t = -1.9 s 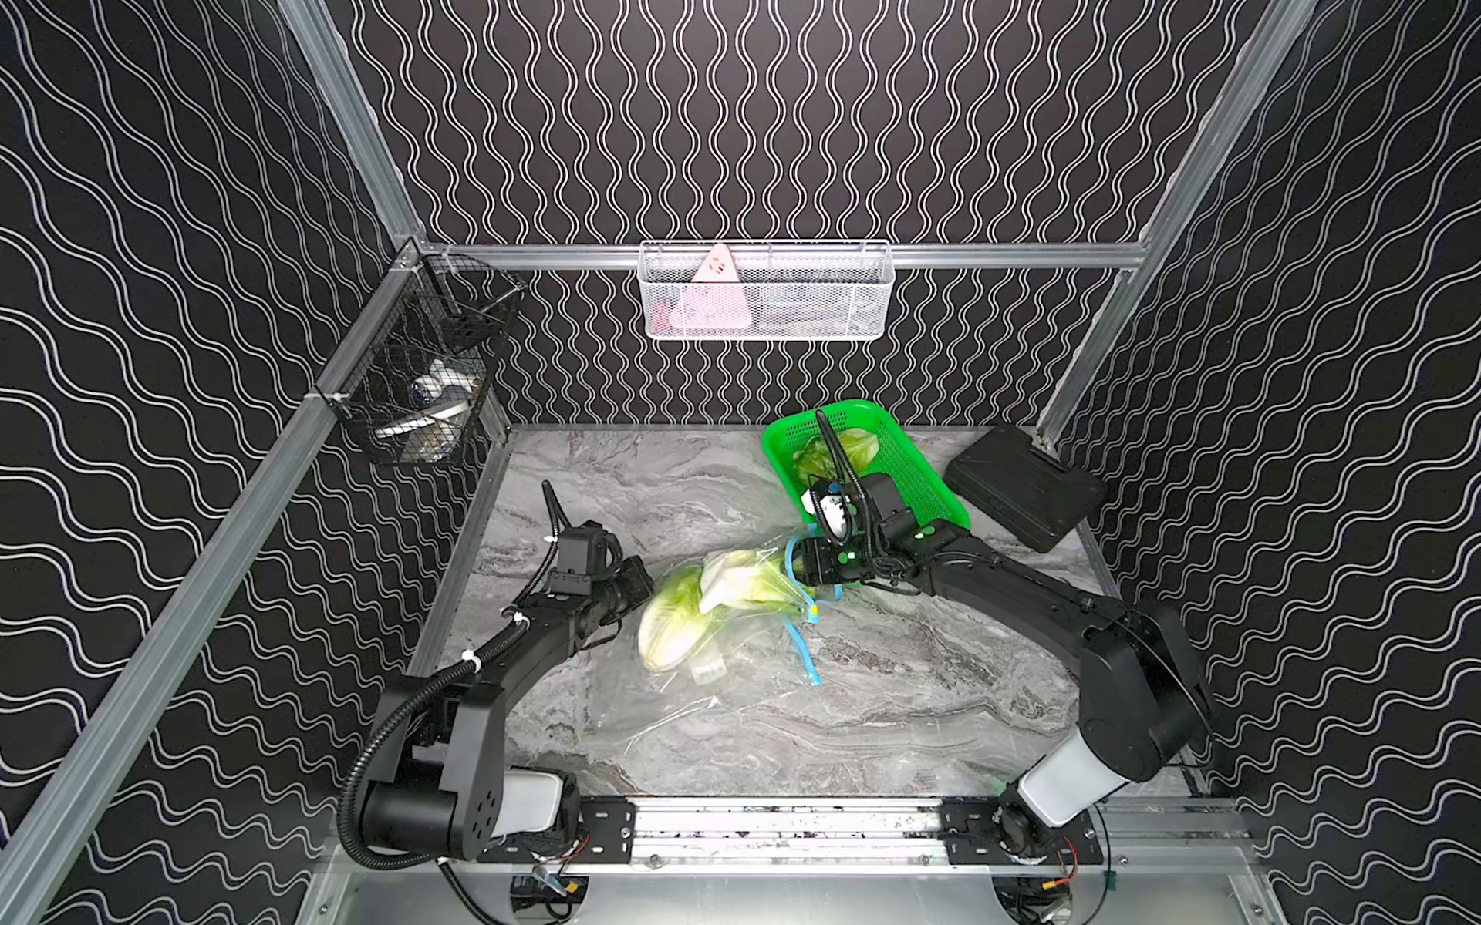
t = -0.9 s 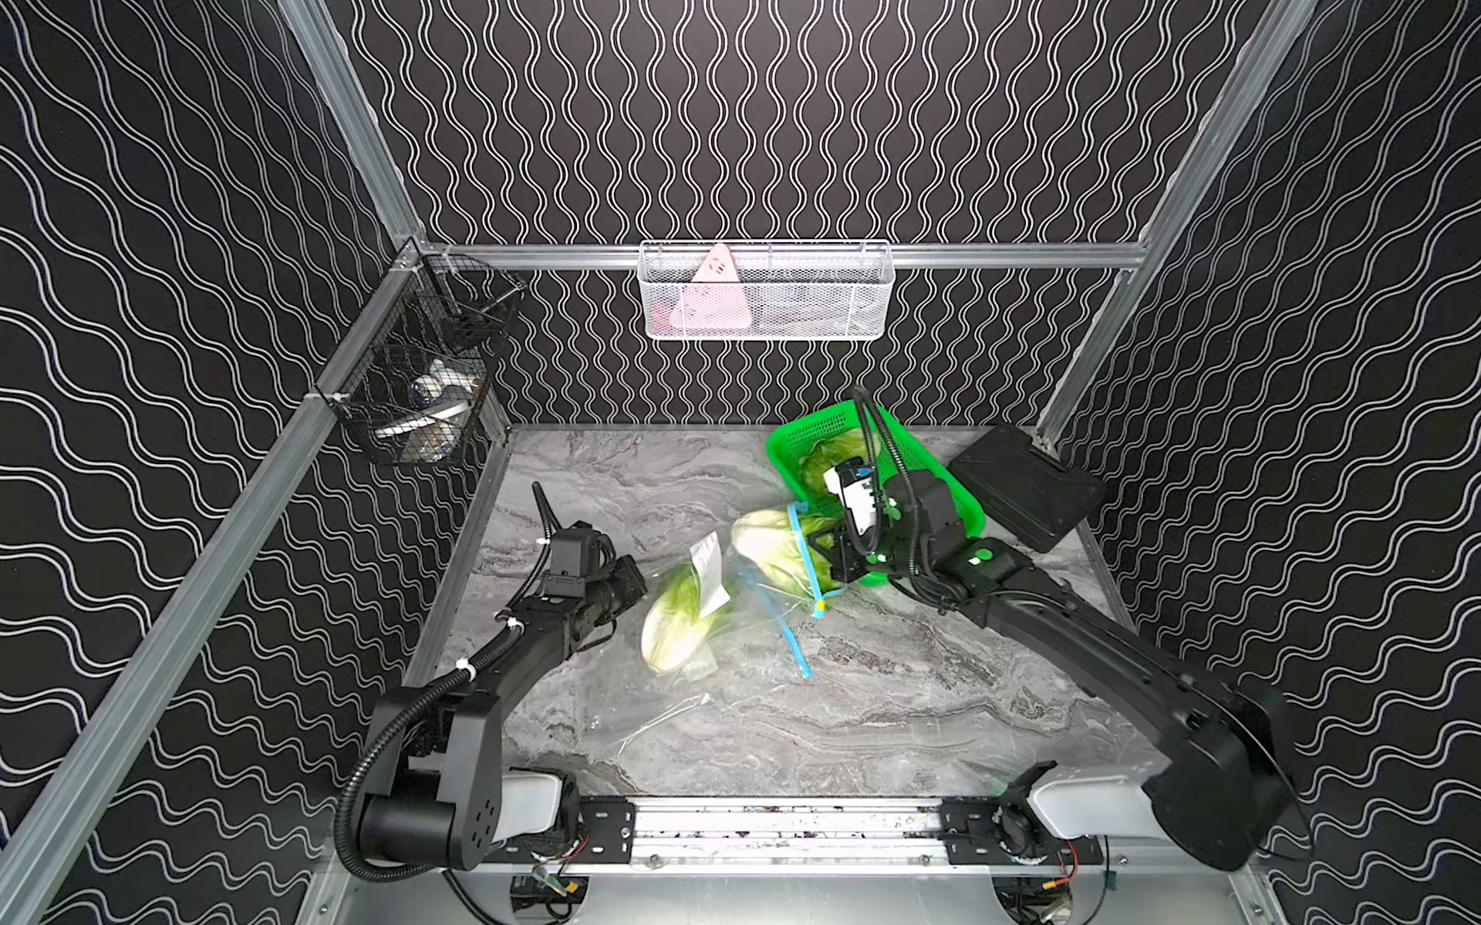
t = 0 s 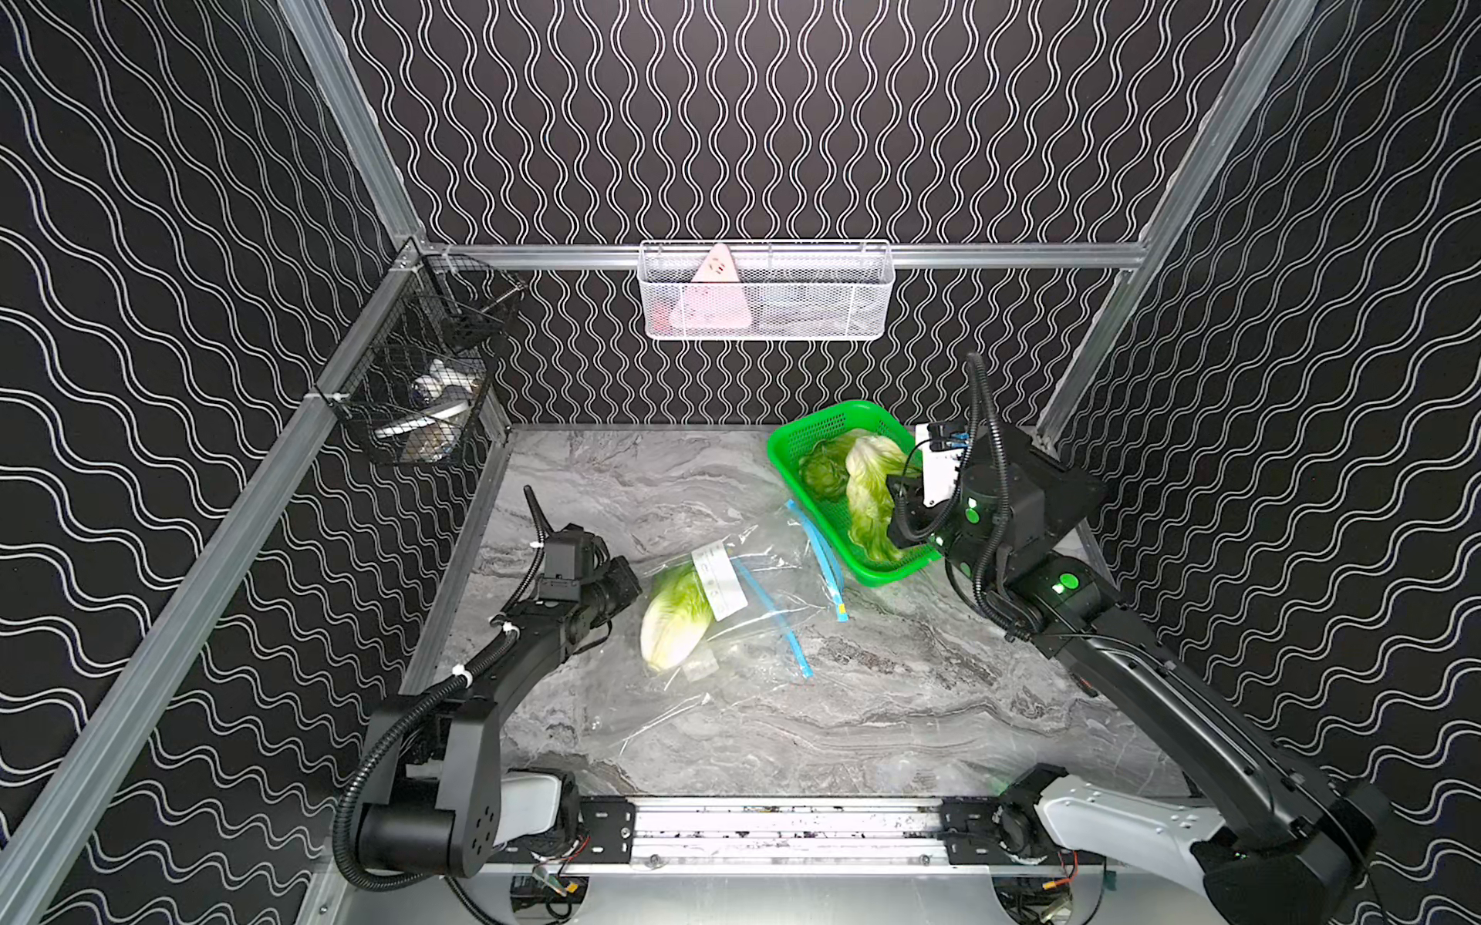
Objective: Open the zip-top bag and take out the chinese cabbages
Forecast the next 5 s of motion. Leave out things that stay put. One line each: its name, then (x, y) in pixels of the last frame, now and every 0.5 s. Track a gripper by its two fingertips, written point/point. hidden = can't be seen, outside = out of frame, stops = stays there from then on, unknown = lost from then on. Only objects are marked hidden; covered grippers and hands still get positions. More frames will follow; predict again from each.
chinese cabbage: (875, 495) (909, 474) (891, 493) (885, 499) stops
chinese cabbage: (678, 617) (678, 617) (678, 617) (678, 617) (678, 617) (678, 617) (671, 621) (665, 624) (655, 624) (664, 622) (727, 601)
clear zip-top bag with blue seal: (734, 583) (734, 583) (734, 583) (734, 583) (734, 583) (734, 583) (719, 594) (704, 605) (694, 608) (699, 606) (727, 590)
robot's right gripper: (891, 478)/(892, 478) (918, 447)/(919, 447) (889, 464)/(895, 466) (878, 473)/(908, 478) (853, 542)/(856, 542) (814, 555)/(816, 555) (749, 578)/(757, 576) (712, 601)/(729, 596) (690, 612)/(704, 607) (705, 598)/(706, 598) (769, 576)/(770, 576)

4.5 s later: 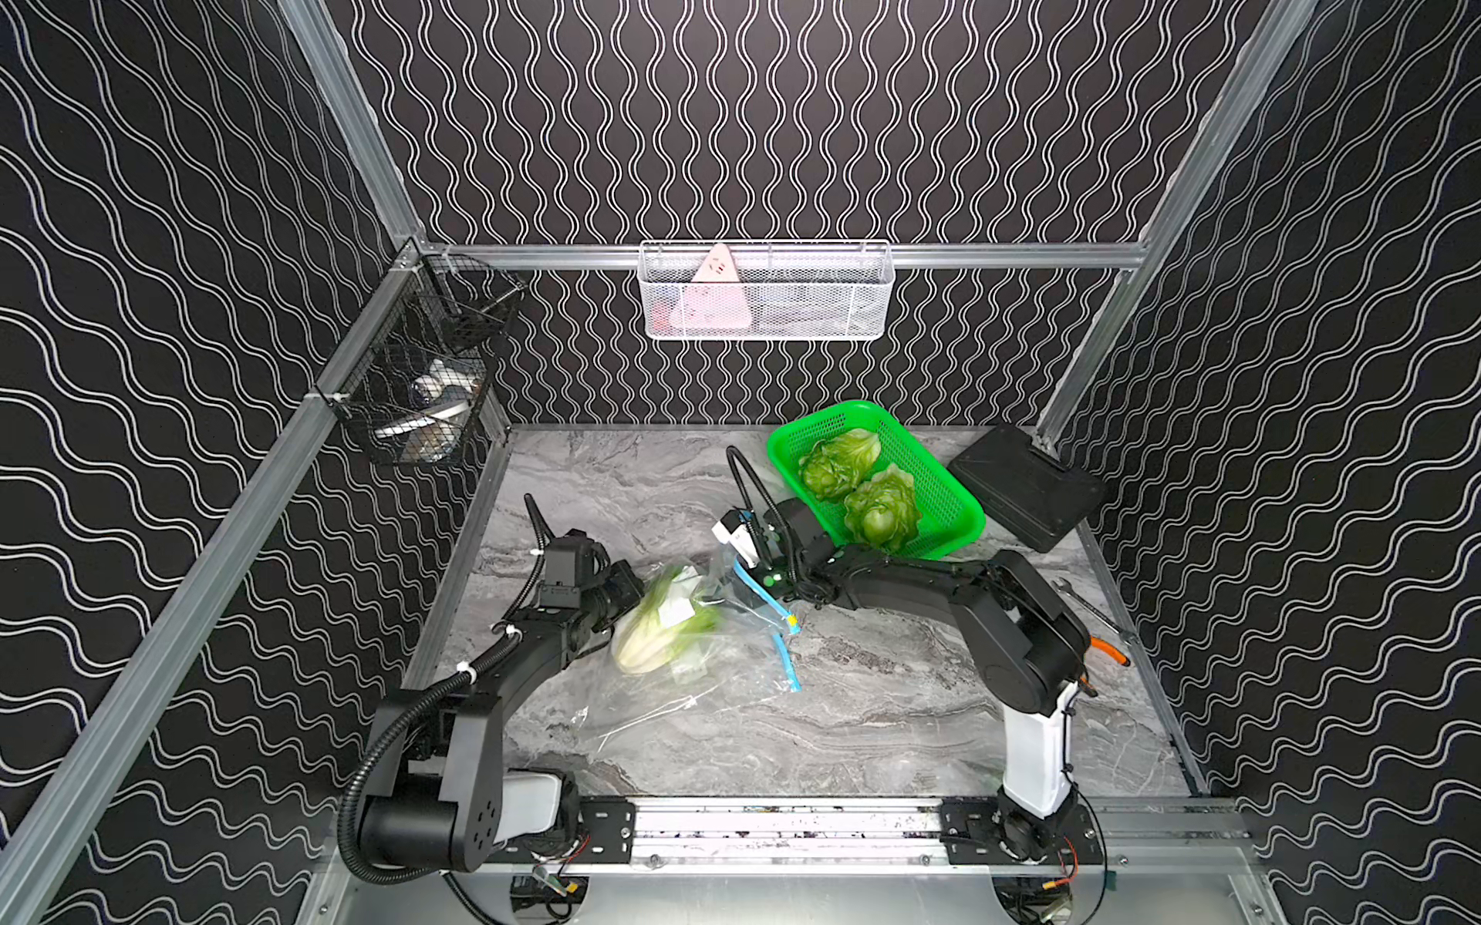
chinese cabbage: (879, 506) (879, 506) (879, 506) (879, 506) (879, 506) (879, 508) (879, 512) (879, 513) (879, 485) (874, 474) (870, 472)
chinese cabbage: (664, 622) (727, 601) (709, 623) (710, 620) (771, 572) (822, 535) (893, 488) (900, 499) (881, 523) stops
clear zip-top bag with blue seal: (699, 606) (727, 590) (718, 607) (715, 606) (737, 569) (737, 570) (732, 586) stops
robot's right gripper: (705, 598)/(706, 598) (769, 576)/(770, 576) (735, 602)/(748, 595) (722, 608)/(723, 608) (796, 565)/(798, 564) (833, 534)/(834, 533) (910, 488)/(913, 487) (912, 491)/(914, 491) (888, 520)/(890, 520) (888, 517)/(900, 519) (902, 488)/(933, 493)

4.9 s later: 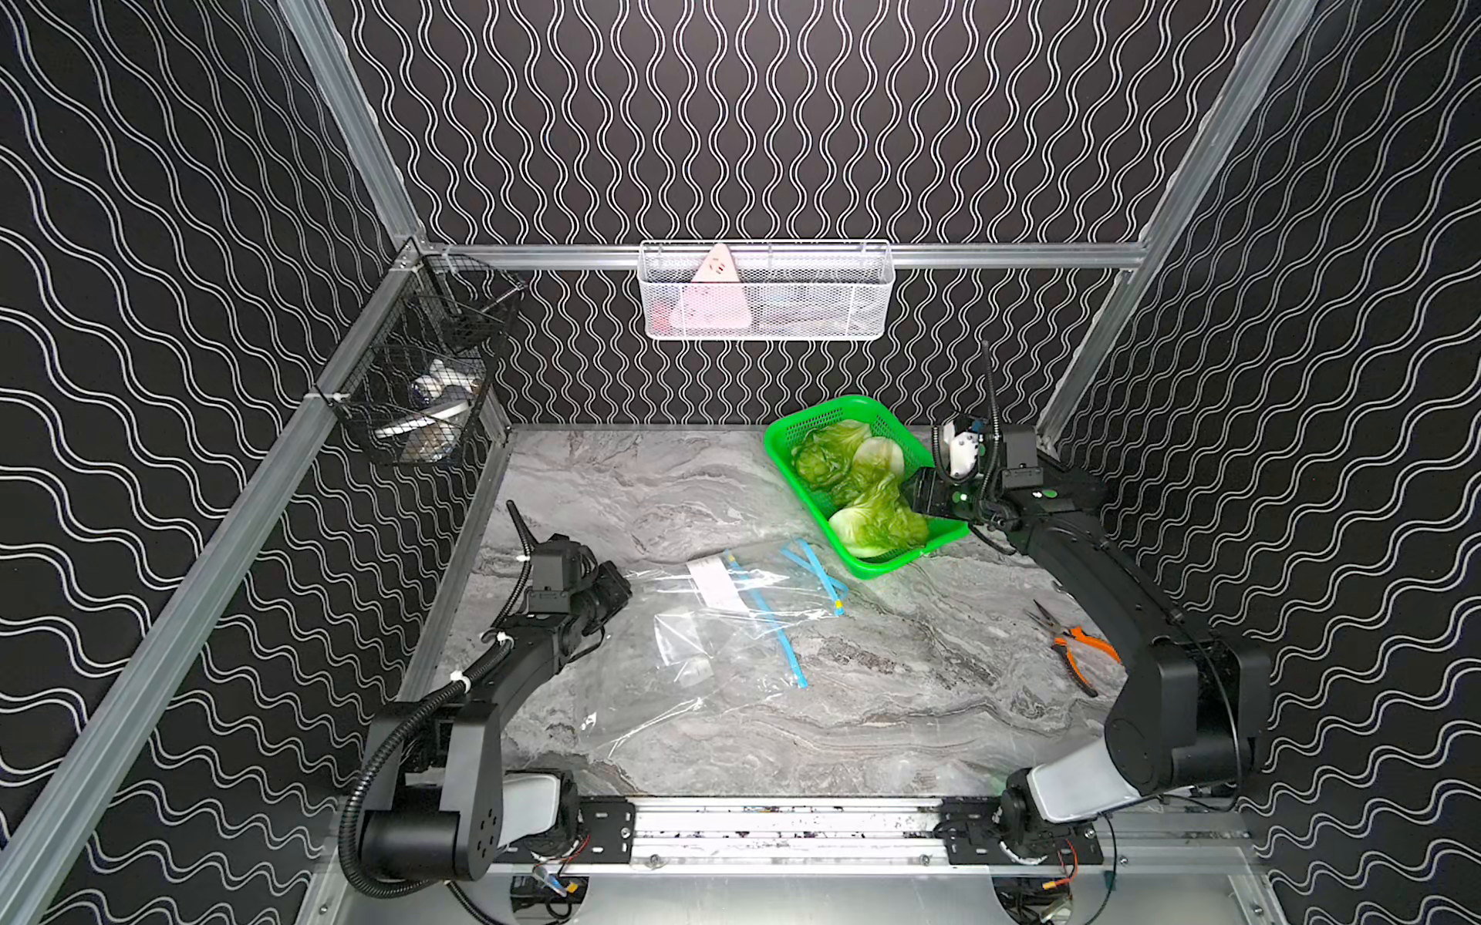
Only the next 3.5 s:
robot's left gripper: (628, 581)/(628, 581) (628, 581)/(628, 581) (628, 582)/(628, 582) (626, 562)/(626, 562) (594, 533)/(632, 502) (561, 551)/(616, 535) (580, 564)/(636, 567) (589, 556)/(641, 560)
robot's right gripper: (902, 487)/(936, 492) (882, 507)/(891, 508) (885, 526)/(893, 527) (889, 494)/(930, 497) (893, 506)/(937, 507) (959, 542)/(1019, 560) (975, 559)/(1033, 579) (971, 559)/(1025, 579)

